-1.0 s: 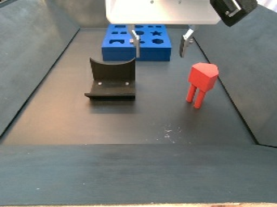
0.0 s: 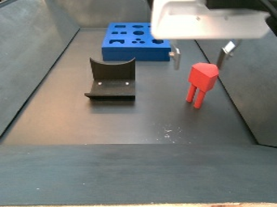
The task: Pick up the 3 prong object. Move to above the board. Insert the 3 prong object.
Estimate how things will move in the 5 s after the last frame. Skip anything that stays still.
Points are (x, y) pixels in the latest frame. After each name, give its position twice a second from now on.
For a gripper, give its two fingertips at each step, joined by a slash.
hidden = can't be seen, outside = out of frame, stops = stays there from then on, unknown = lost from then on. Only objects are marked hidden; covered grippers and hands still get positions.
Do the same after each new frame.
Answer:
red three-prong object: (202, 82) (202, 82) (200, 82) (201, 82) (214, 73) (226, 64) (242, 47) (255, 24) (265, 2) hidden hidden
gripper: (179, 68)/(216, 68) (191, 76)/(213, 77) (193, 76)/(209, 76) (193, 75)/(209, 76) (199, 76)/(216, 76) (217, 59)/(235, 60) (235, 36)/(257, 38) (255, 7)/outside outside outside outside

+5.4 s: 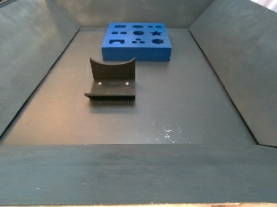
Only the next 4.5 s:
red three-prong object: hidden hidden hidden hidden (149, 2) (145, 7) (142, 16) (139, 24) (139, 29) (140, 39)
gripper: outside outside outside outside outside (138, 0)/(147, 2) (135, 8)/(143, 11) (136, 14)/(141, 18) (138, 19)/(141, 23) (138, 29)/(145, 37)

